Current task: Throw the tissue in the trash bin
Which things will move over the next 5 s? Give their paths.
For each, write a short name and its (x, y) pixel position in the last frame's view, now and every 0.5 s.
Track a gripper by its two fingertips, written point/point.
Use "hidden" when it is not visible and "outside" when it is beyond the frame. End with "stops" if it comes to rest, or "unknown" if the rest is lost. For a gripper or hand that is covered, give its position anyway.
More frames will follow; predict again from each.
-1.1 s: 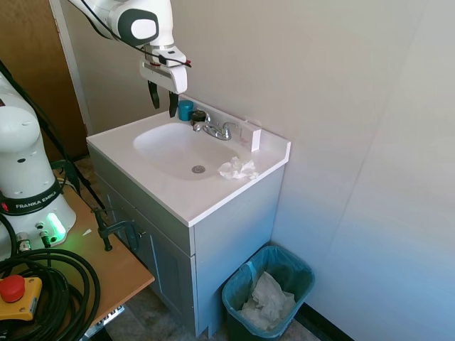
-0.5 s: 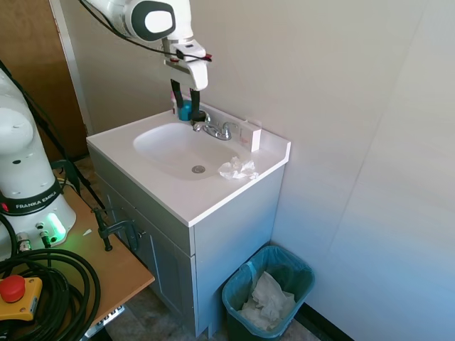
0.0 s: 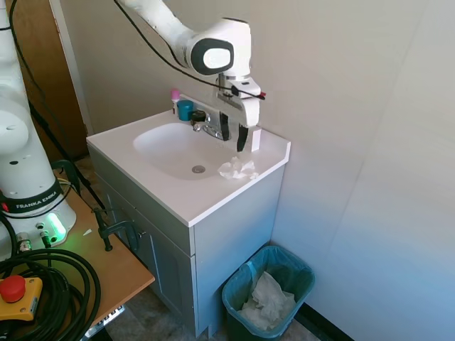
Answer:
crumpled white tissue: (238, 169) (238, 169) (239, 169) (239, 168) (238, 166) (238, 163) (255, 168) (280, 177) (297, 189) (295, 210) (293, 231)
white robot gripper with black fingers: (226, 141)/(239, 152) (233, 151)/(246, 163) (235, 157)/(247, 170) (237, 160)/(247, 173) (239, 160)/(244, 169) (241, 161)/(243, 165) (258, 167)/(260, 170) (284, 177)/(285, 179) (302, 184)/(304, 187) (302, 187)/(304, 192) (302, 191)/(305, 198)

